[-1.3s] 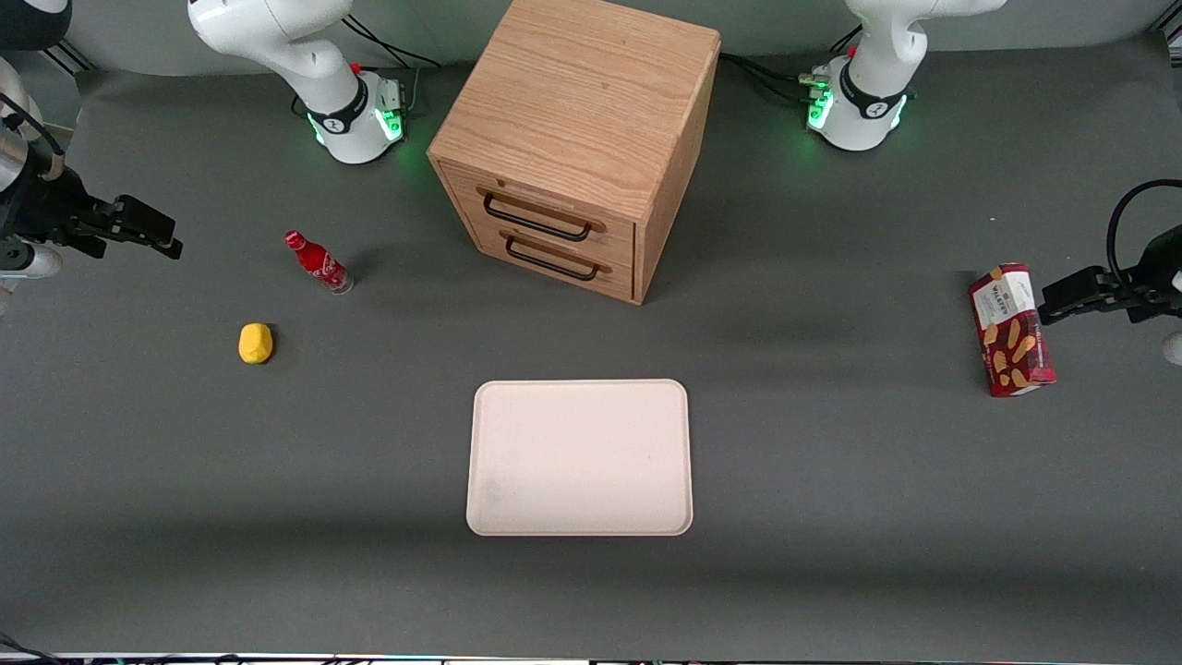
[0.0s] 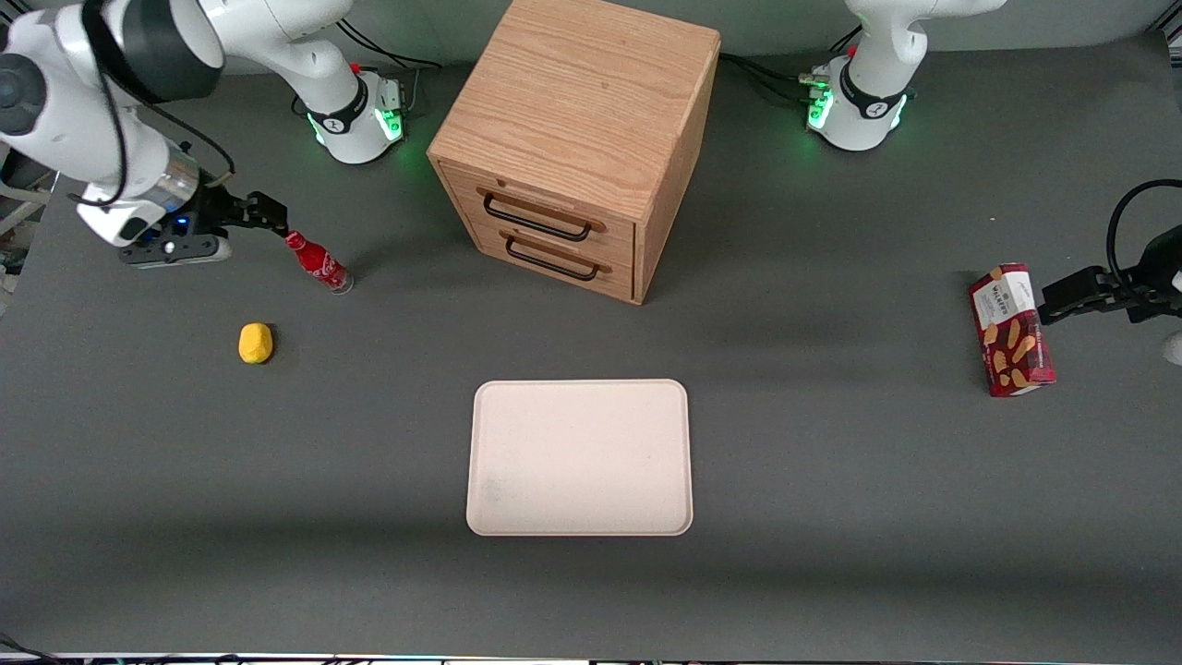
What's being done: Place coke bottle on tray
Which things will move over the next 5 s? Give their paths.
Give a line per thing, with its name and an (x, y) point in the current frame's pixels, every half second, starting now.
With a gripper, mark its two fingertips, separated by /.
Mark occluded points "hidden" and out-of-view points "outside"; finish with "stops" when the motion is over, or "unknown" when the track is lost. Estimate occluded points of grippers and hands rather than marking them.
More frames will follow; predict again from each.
red coke bottle: (319, 264) (319, 264) (319, 264) (319, 264) (319, 264) (319, 264) (321, 264) (313, 269) (279, 277) (264, 308) (379, 415)
gripper: (230, 239)/(285, 233) (265, 247)/(314, 237) (262, 248)/(308, 238) (268, 248)/(313, 240) (271, 248)/(316, 244) (281, 249)/(312, 246) (295, 249)/(311, 247) (292, 250)/(309, 248) (243, 255)/(265, 252) (216, 285)/(242, 281) (339, 393)/(365, 385)

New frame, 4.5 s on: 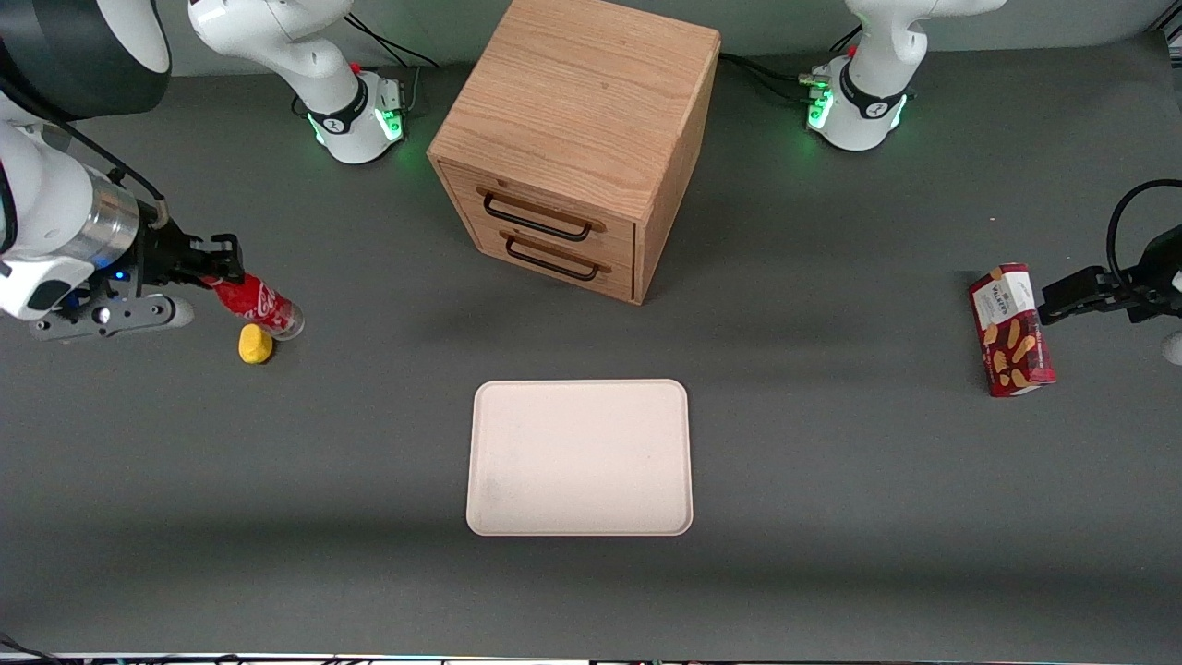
red coke bottle: (259, 303) (375, 411) (461, 475) (480, 480) (480, 483) (484, 495) stops
gripper: (215, 282)/(241, 278) (332, 387)/(358, 379) (428, 456)/(450, 447) (450, 465)/(470, 457) (454, 467)/(474, 460) (456, 477)/(483, 468) (442, 487)/(497, 469) (438, 490)/(494, 471) (359, 447)/(420, 435) (211, 305)/(270, 310) (137, 245)/(202, 254)

